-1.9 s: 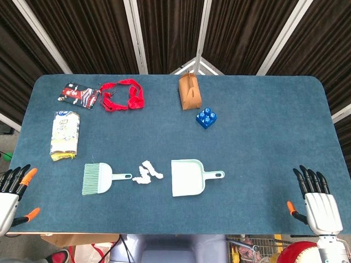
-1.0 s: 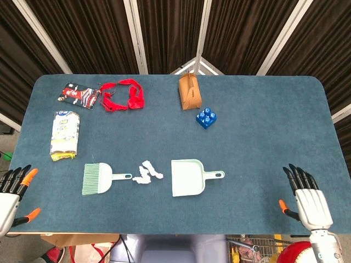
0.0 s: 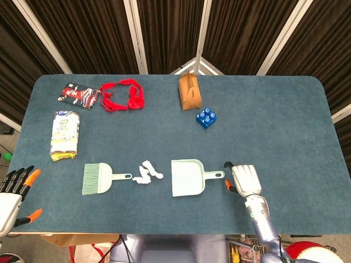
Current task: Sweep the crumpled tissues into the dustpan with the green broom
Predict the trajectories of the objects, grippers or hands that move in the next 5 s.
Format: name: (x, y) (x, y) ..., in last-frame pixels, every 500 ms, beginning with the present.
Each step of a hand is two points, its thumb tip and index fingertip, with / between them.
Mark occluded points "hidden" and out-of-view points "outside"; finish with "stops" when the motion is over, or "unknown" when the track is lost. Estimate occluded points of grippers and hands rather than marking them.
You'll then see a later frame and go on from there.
green dustpan: (191, 178) (189, 178) (187, 177) (186, 178) (186, 177) (188, 174) (194, 172) (195, 172) (198, 172) stops
left robot hand: (42, 210)/(40, 170) (41, 210)/(39, 170) (41, 210)/(39, 170) (41, 210)/(39, 170) (41, 210)/(39, 170) (43, 209)/(41, 169) (52, 197)/(53, 160) (77, 175)/(81, 153) (101, 177)/(105, 161) (113, 182)/(117, 167) (116, 183)/(120, 170)
right robot hand: (227, 180)/(225, 166) (221, 180)/(220, 168) (216, 180)/(215, 170) (213, 182)/(212, 169) (212, 183)/(210, 169) (213, 180)/(211, 171) (219, 176)/(217, 166) (220, 174)/(218, 166) (223, 175)/(220, 166) stops

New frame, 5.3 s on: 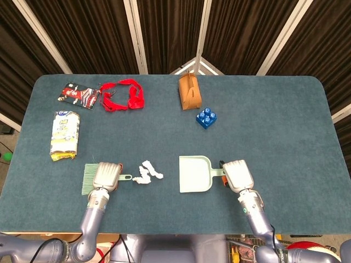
green hand broom: (102, 179) (114, 171) (128, 169) (141, 170) (146, 170) (145, 169) (144, 167) (131, 159) (120, 167) (114, 171) (116, 173)
left robot hand: (117, 183)/(121, 171) (126, 175)/(129, 166) (139, 173)/(142, 163) (151, 174)/(153, 165) (159, 175)/(161, 167) (159, 171)/(163, 164) (158, 166)/(162, 158) (146, 157)/(149, 150) (133, 165)/(137, 159) (125, 169)/(128, 164) (127, 170)/(129, 165)
right robot hand: (223, 176)/(221, 167) (222, 175)/(220, 166) (219, 172)/(216, 162) (219, 170)/(215, 159) (217, 169)/(214, 158) (216, 169)/(213, 159) (218, 170)/(214, 159) (218, 171)/(214, 160) stops

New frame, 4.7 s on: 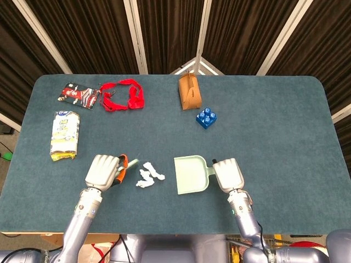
green hand broom: (114, 172) (119, 175) (130, 180) (135, 176) (146, 171) (166, 169) (148, 160) (142, 162) (155, 167) (167, 168) (175, 167)
crumpled white tissue: (145, 180) (146, 180) (147, 179) (150, 178) (159, 177) (177, 176) (177, 176) (177, 176) (177, 176) (180, 176) (189, 180)
crumpled white tissue: (154, 172) (154, 171) (155, 171) (155, 171) (163, 172) (181, 170) (181, 170) (180, 170) (181, 170) (185, 170) (193, 171)
left robot hand: (124, 170)/(126, 165) (132, 171)/(132, 167) (145, 176)/(143, 170) (148, 172)/(144, 168) (159, 169)/(154, 164) (177, 168)/(170, 165) (161, 159)/(153, 158) (155, 161)/(149, 159) (168, 166)/(163, 164) (181, 169)/(176, 165) (189, 166)/(182, 164)

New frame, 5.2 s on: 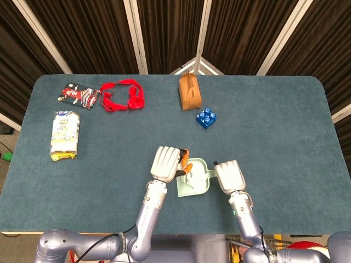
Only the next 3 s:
green hand broom: (179, 166) (173, 161) (154, 152) (132, 147) (115, 147) (123, 151) (131, 153)
left robot hand: (191, 165)/(184, 164) (184, 159)/(175, 158) (165, 149)/(156, 150) (144, 146)/(136, 146) (126, 146)/(126, 140) (112, 149)/(126, 125) (102, 166)/(116, 131)
right robot hand: (219, 176)/(216, 164) (222, 176)/(218, 164) (221, 178)/(218, 166) (223, 179)/(218, 161) (227, 179)/(218, 154) (228, 179)/(220, 154) (236, 179)/(229, 153)

